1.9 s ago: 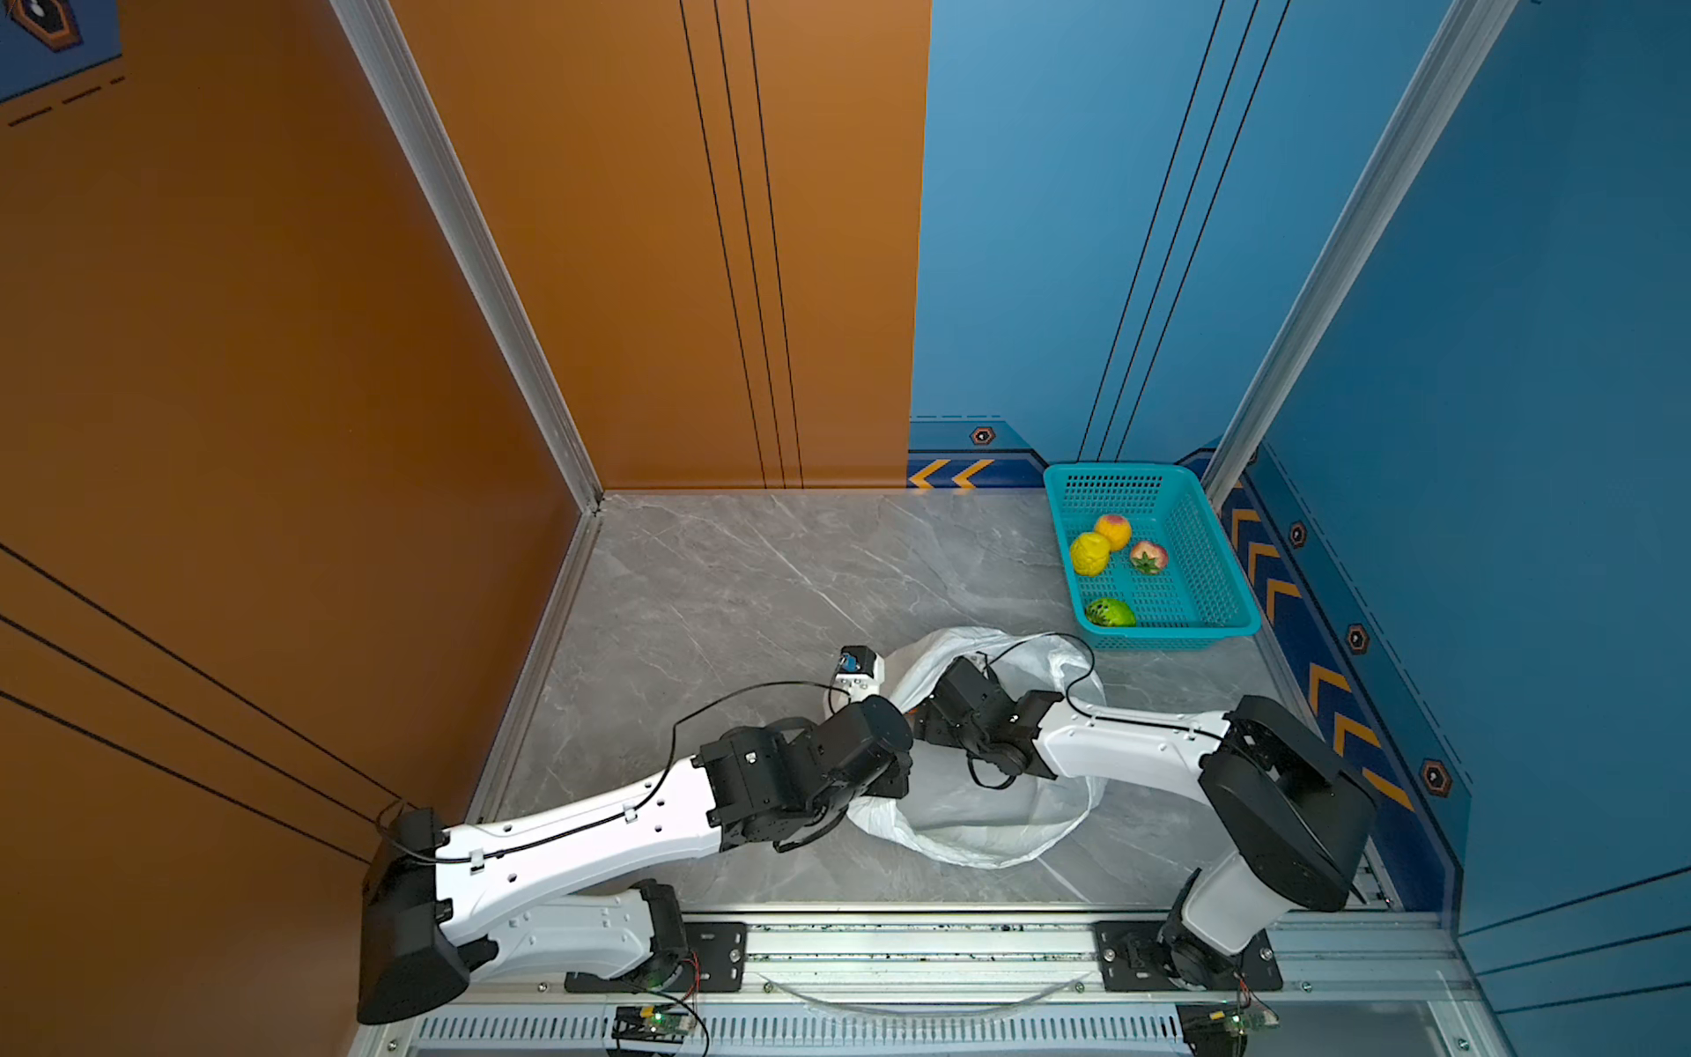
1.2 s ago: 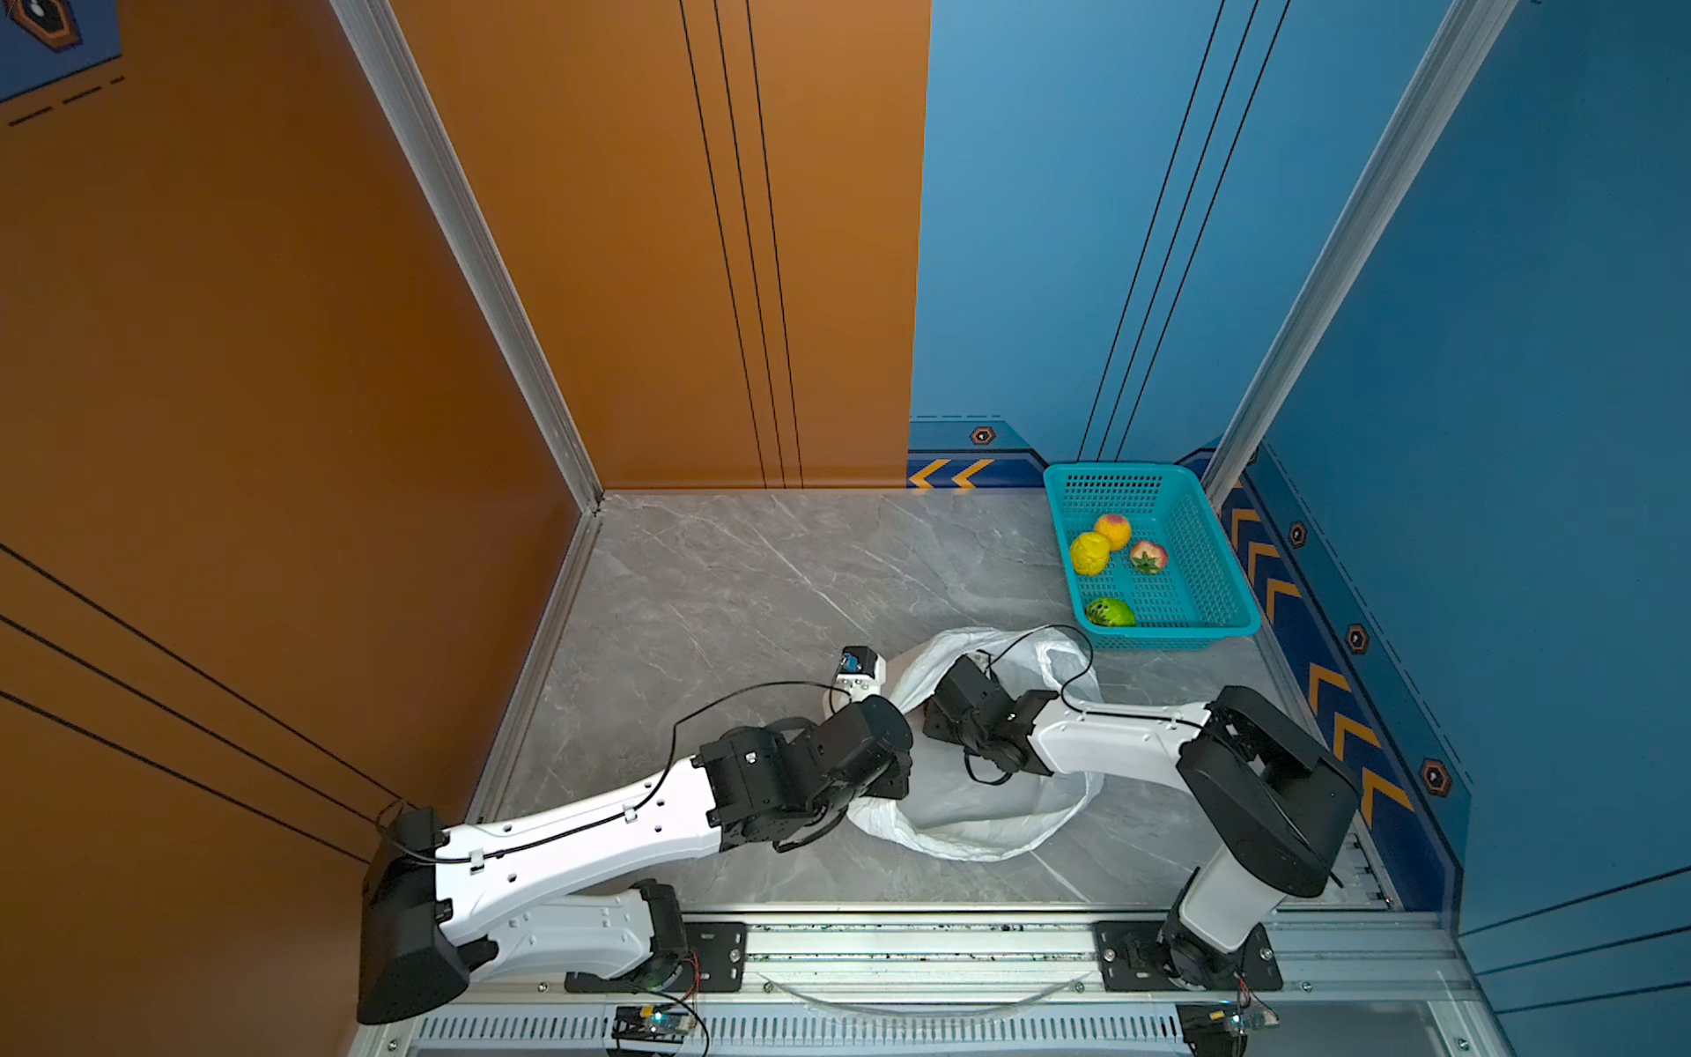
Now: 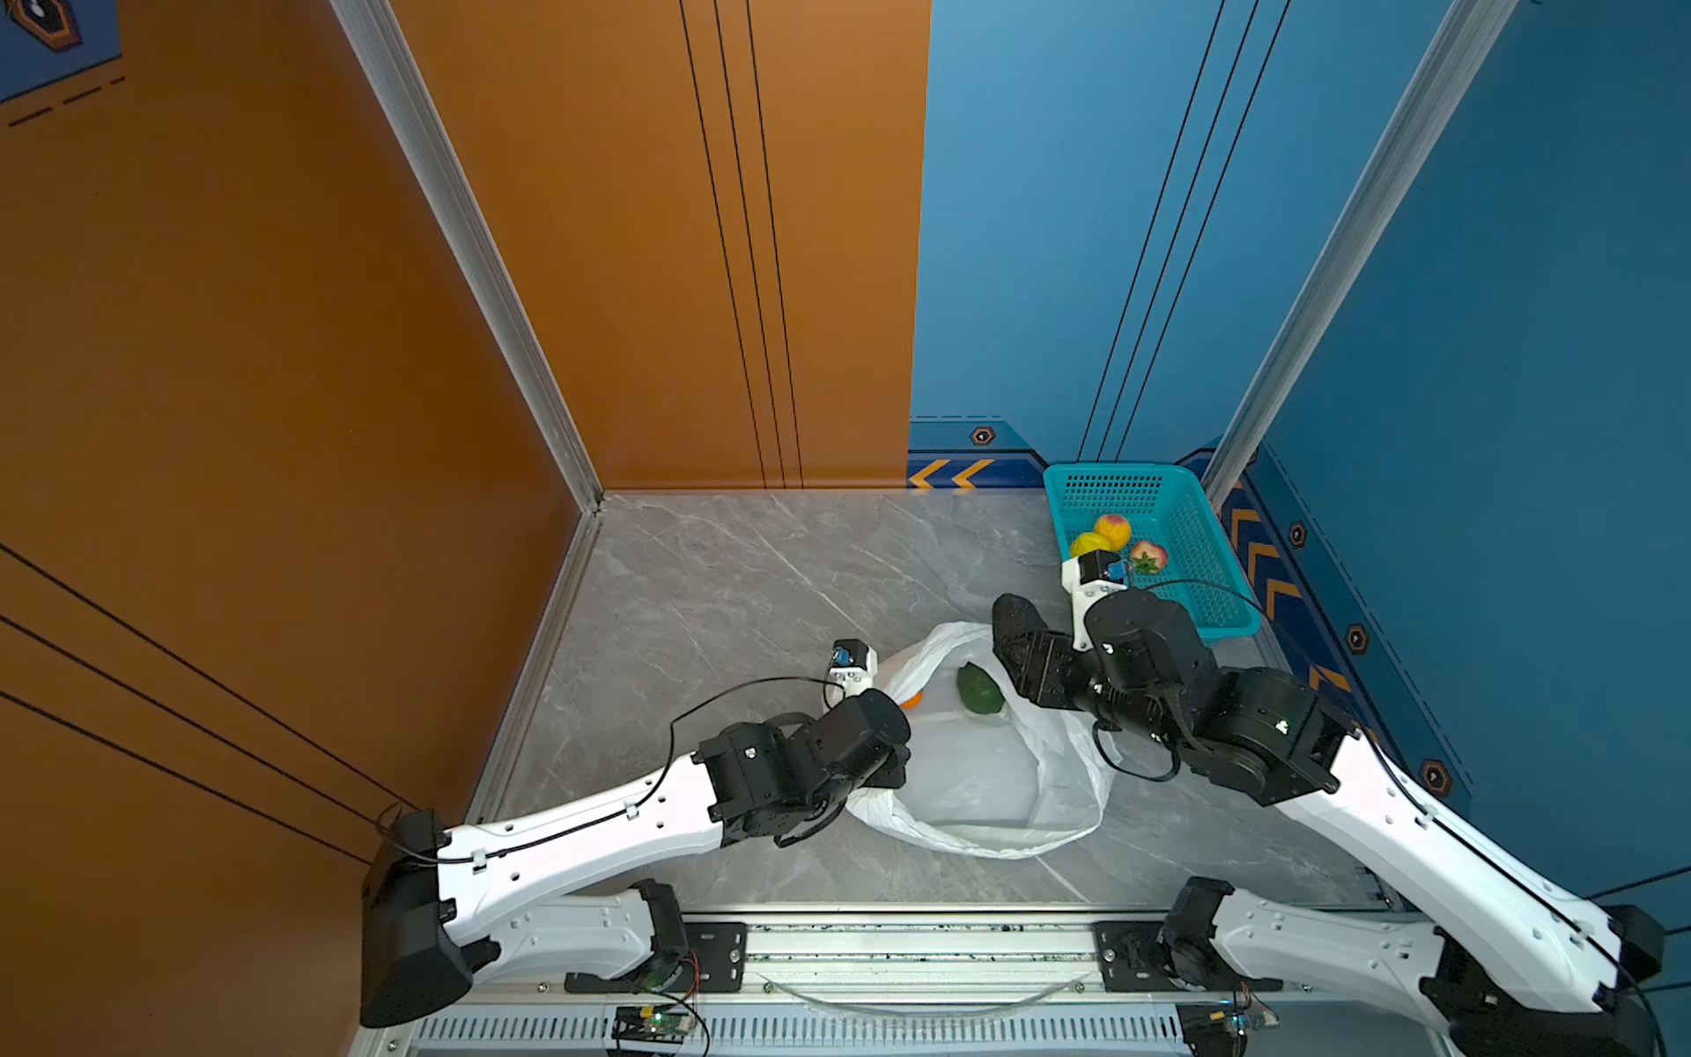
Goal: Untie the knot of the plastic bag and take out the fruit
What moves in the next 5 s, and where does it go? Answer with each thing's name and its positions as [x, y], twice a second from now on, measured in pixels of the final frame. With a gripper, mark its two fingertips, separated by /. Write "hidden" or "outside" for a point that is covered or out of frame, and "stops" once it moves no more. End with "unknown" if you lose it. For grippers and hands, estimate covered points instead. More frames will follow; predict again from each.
black avocado: [1015, 626] [1109, 582] [1132, 573] [1131, 578] [1128, 581] hidden [1128, 581] stops
robot's right gripper: [999, 646]/[1033, 651] [1107, 586]/[1137, 603] [1119, 577]/[1146, 594] [1115, 569]/[1149, 592] [1114, 538]/[1154, 561] [1018, 604]/[1065, 611] [939, 720]/[990, 713] [899, 777]/[948, 764] [905, 770]/[954, 768] [884, 713]/[933, 726] [877, 685]/[923, 702]

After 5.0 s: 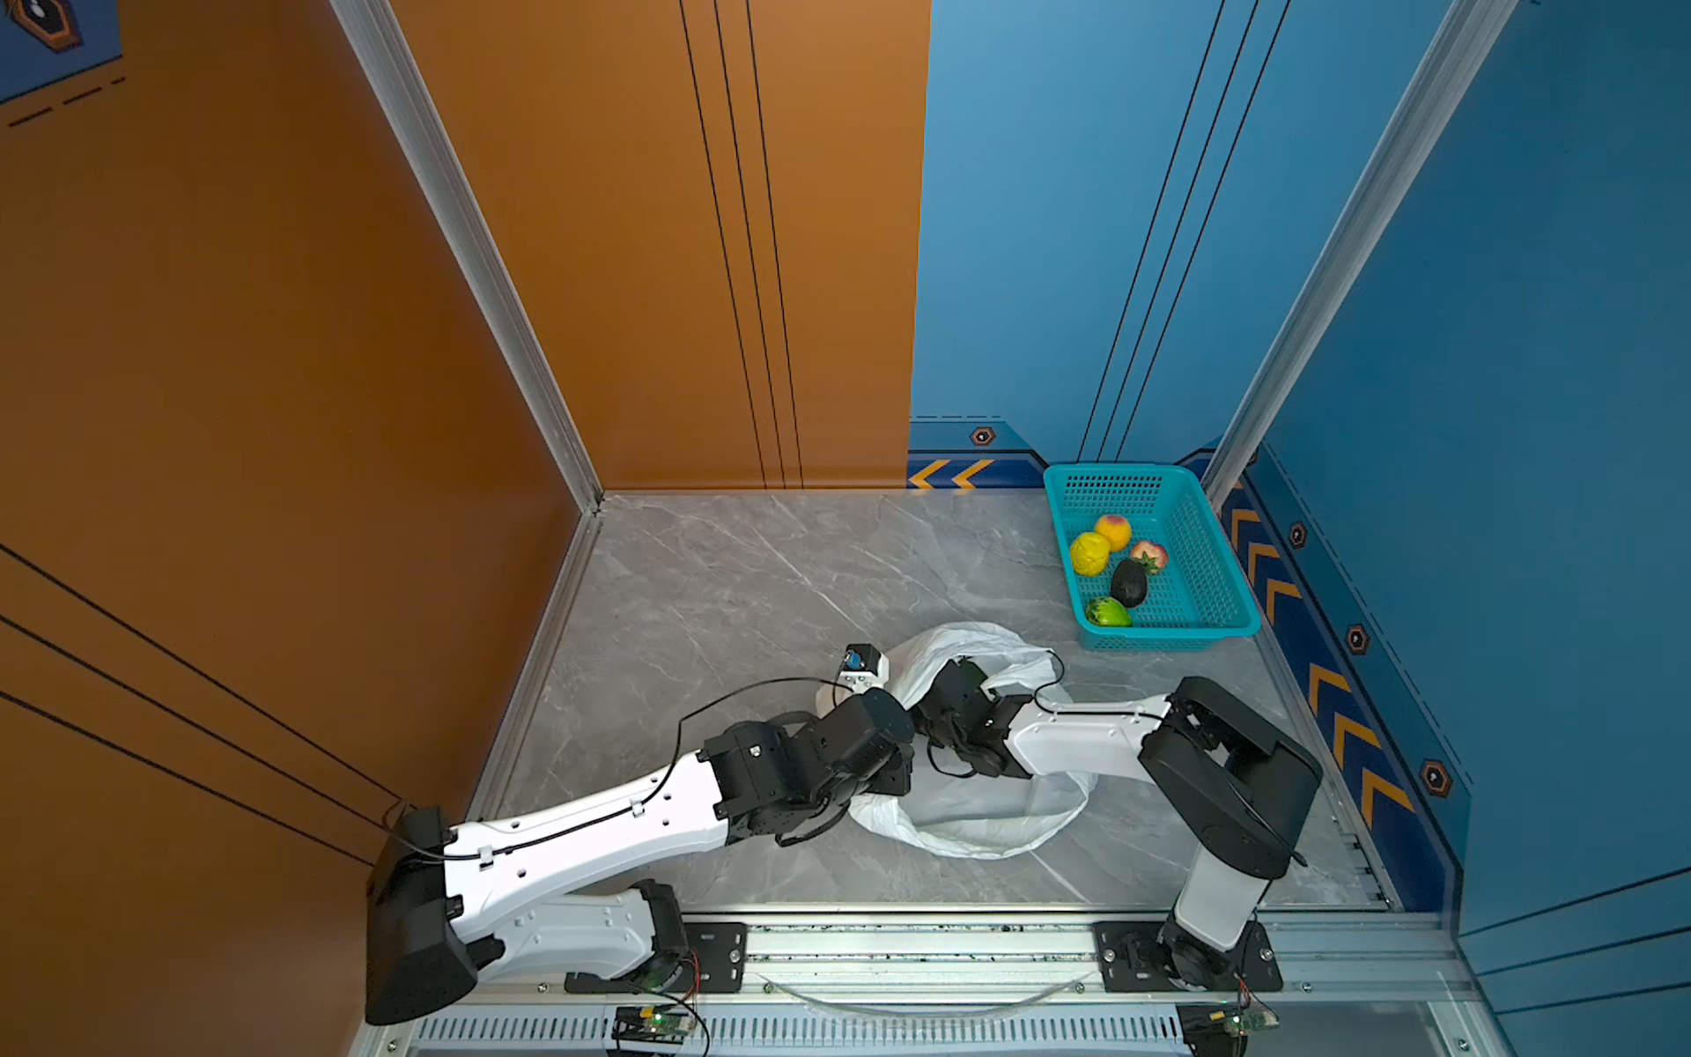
orange tangerine: hidden hidden hidden hidden [961, 699] [1054, 611] [1131, 566] [1163, 588] [1163, 610] [1165, 610] hidden
robot's left gripper: [903, 736]/[904, 736] [904, 738]/[904, 738] [899, 731]/[899, 731] [889, 719]/[889, 719] [889, 720]/[889, 720] [884, 725]/[884, 725] [862, 743]/[862, 743] stops
robot's right gripper: [877, 685]/[923, 702] [882, 669]/[912, 680] [879, 680]/[912, 688] [908, 730]/[944, 733] [942, 705]/[980, 705] [1041, 582]/[1075, 596] [1124, 545]/[1153, 568] [1153, 572]/[1180, 595] [1154, 560]/[1191, 589] [1130, 557]/[1172, 585] [1016, 619]/[1066, 628]

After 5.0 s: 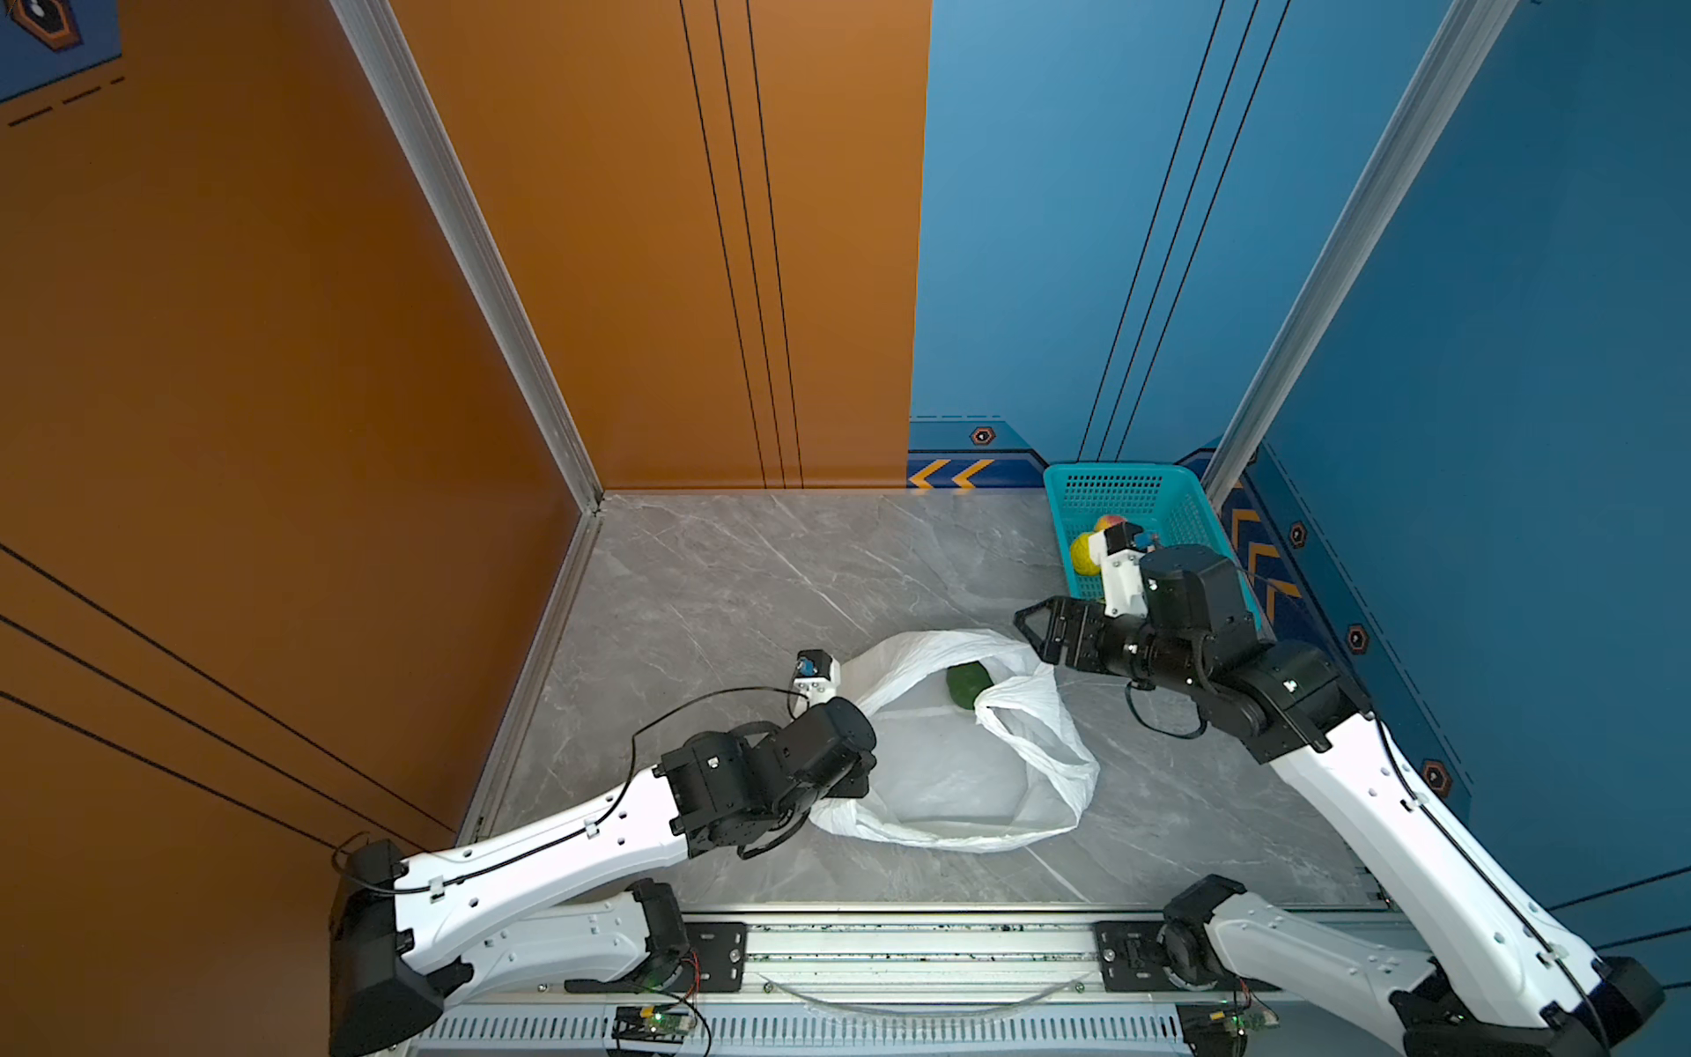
robot's right gripper: [1016, 619]/[1066, 628] [912, 720]/[965, 714] [878, 784]/[932, 769] [868, 761]/[917, 761] [843, 704]/[880, 723] [843, 674]/[876, 699] [837, 664]/[859, 684] [843, 667]/[864, 686] [857, 692]/[884, 707] [877, 725]/[911, 733] [895, 733]/[931, 733]

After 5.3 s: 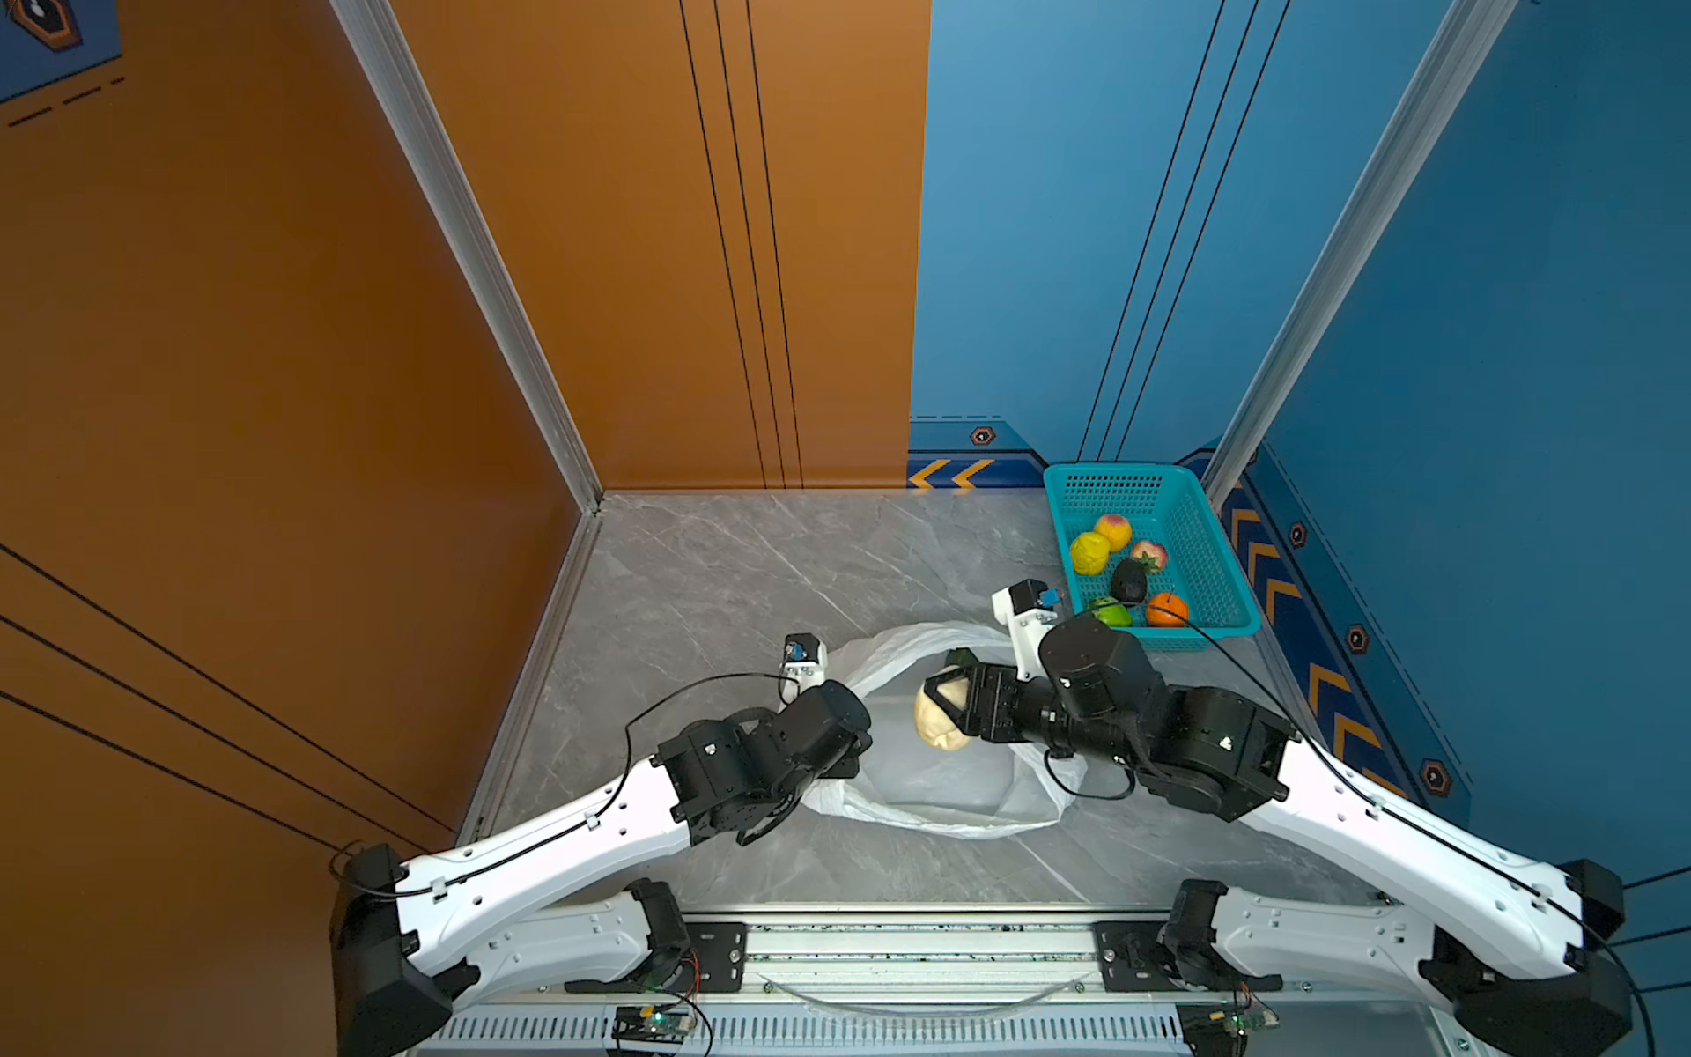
cream-coloured pear: [946, 711] [1076, 597] [1121, 569] [1116, 571] [1096, 576] stops
robot's left gripper: [840, 717]/[840, 717] [847, 720]/[847, 720] [851, 724]/[851, 724] [854, 725]/[854, 725] [858, 722]/[859, 722] [865, 728]/[865, 728] [869, 731]/[869, 731] [871, 728]/[871, 728] [870, 728]/[870, 728] [873, 736]/[873, 736] [881, 743]/[881, 743]
robot's right gripper: [930, 686]/[964, 688] [1081, 556]/[1110, 577] [1128, 549]/[1154, 573] [1122, 536]/[1157, 565] [1106, 526]/[1155, 561] [1048, 545]/[1110, 565] [966, 726]/[1033, 715] [917, 785]/[982, 763] [896, 771]/[958, 750] [903, 710]/[969, 695] [920, 694]/[986, 683]

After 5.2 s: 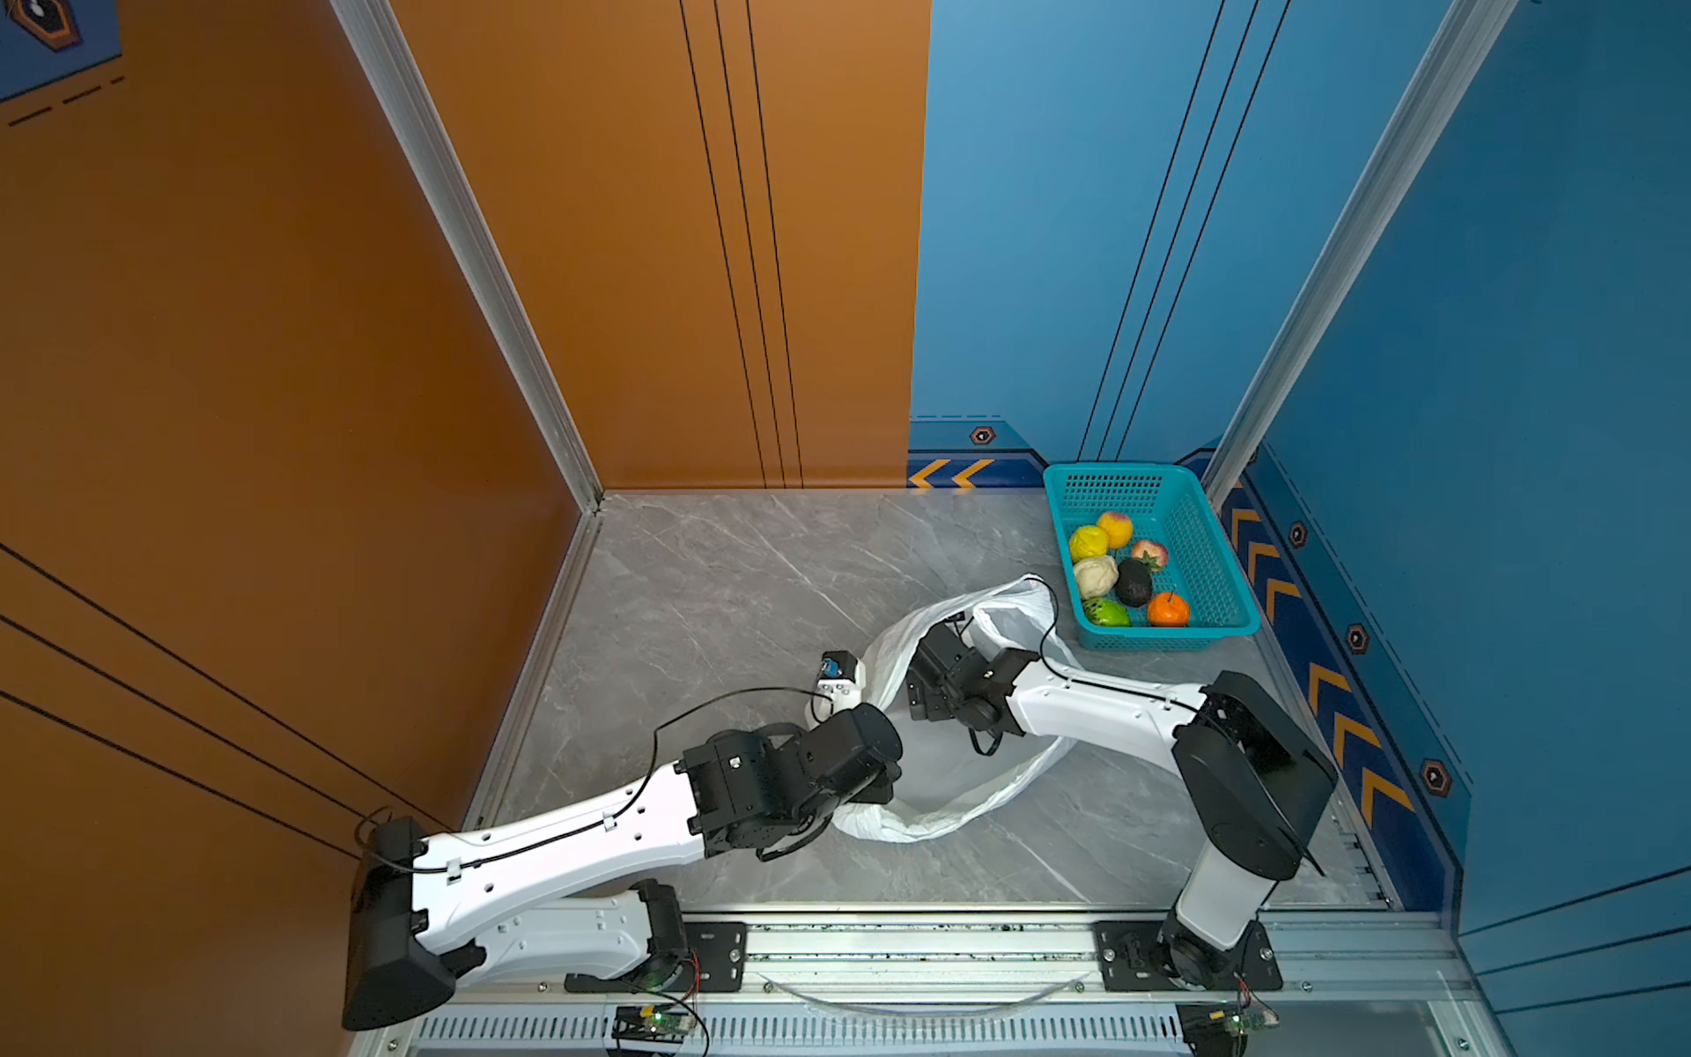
white plastic bag: [954, 711] [946, 700] [937, 697] [917, 698] [921, 708] [937, 716] stops
green avocado: hidden hidden hidden hidden [901, 729] [907, 746] [938, 719] [1073, 584] [1163, 550] [1178, 559] [1172, 565]
robot's right gripper: [922, 687]/[987, 678] [916, 673]/[968, 665] [918, 674]/[955, 667] [914, 679]/[952, 673] [897, 736]/[936, 727] [892, 782]/[931, 767] [924, 747]/[966, 734] [1047, 605]/[1088, 613] [1140, 560]/[1178, 579] [1167, 558]/[1199, 579] [1166, 552]/[1207, 583]

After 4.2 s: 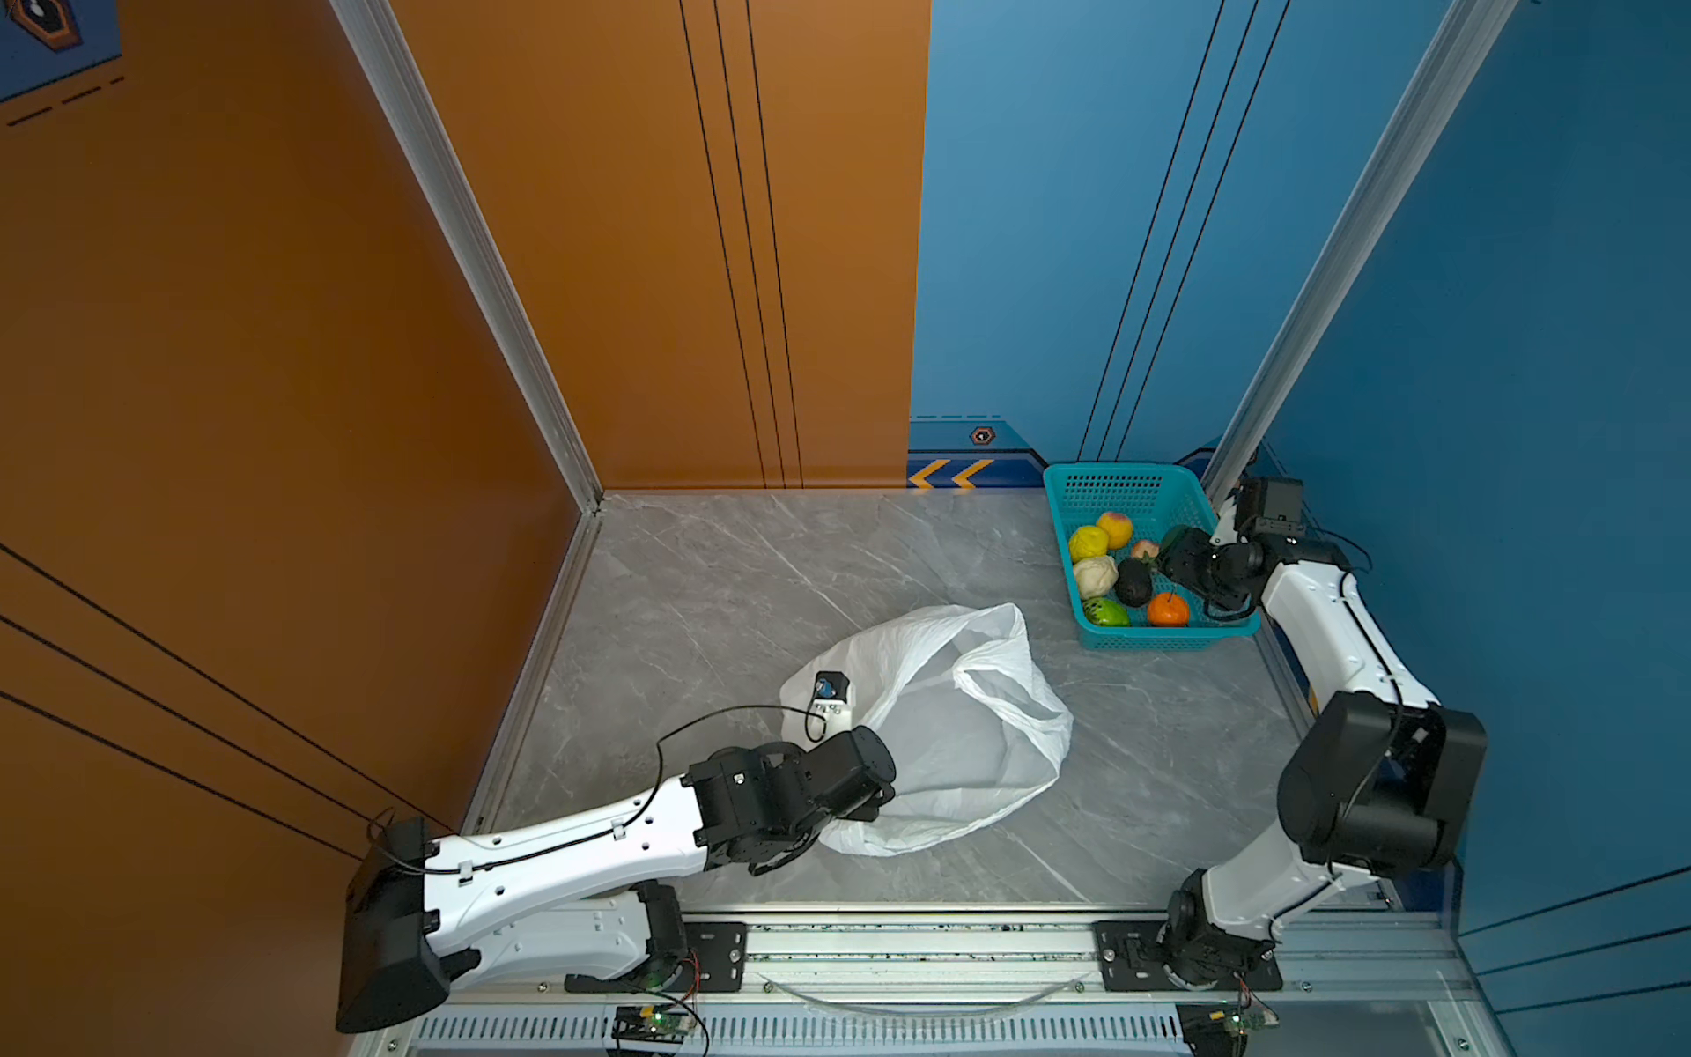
white plastic bag: [933, 727] [935, 723] [937, 720] [932, 670] [923, 596] [915, 571] [901, 581] [888, 593] stops
robot's left gripper: [866, 760]/[866, 760] [865, 760]/[865, 760] [868, 752]/[868, 752] [845, 687]/[846, 687] [849, 611]/[849, 611] [839, 587]/[878, 590] [815, 599]/[878, 612] [783, 631]/[849, 646] [714, 675]/[783, 682] [672, 649]/[742, 647] [652, 636]/[720, 629]
robot's right gripper: [1160, 559]/[1194, 580] [1169, 553]/[1208, 582] [1153, 544]/[1196, 574] [1099, 594]/[1148, 617] [1076, 654]/[1127, 677] [1075, 666]/[1129, 691] [1061, 664]/[1121, 687] [982, 672]/[1042, 675] [1011, 664]/[1073, 661] [1075, 637]/[1139, 643] [1090, 635]/[1152, 643]

